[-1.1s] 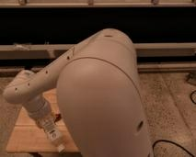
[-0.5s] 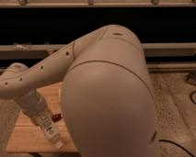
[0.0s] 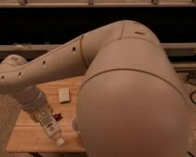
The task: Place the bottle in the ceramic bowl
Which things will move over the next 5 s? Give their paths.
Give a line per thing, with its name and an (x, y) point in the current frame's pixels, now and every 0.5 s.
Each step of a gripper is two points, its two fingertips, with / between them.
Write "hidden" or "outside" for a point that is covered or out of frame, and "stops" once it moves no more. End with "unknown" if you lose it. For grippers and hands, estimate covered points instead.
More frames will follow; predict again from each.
clear plastic bottle with white label: (50, 126) (59, 126) (68, 127) (77, 128) (86, 129) (95, 130) (104, 130) (113, 131) (120, 130) (122, 118) (123, 106)
robot's right gripper: (45, 116)/(47, 115) (56, 110)/(58, 109) (79, 103)/(80, 102) (95, 102)/(96, 101) (103, 102)/(105, 102) (105, 106)/(107, 106) (110, 108)/(112, 108) (108, 112)/(123, 111) (110, 114)/(129, 114) (119, 108)/(125, 108) (127, 93)/(128, 94)

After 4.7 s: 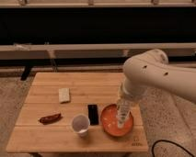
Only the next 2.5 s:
clear plastic bottle with white label: (123, 113) (124, 102) (121, 108) (121, 109) (121, 109) (119, 108)
robot's right gripper: (124, 102)/(126, 102) (125, 92)/(127, 92) (122, 99)/(124, 99) (117, 99)/(129, 99) (111, 98)/(135, 99) (111, 98)/(134, 99)

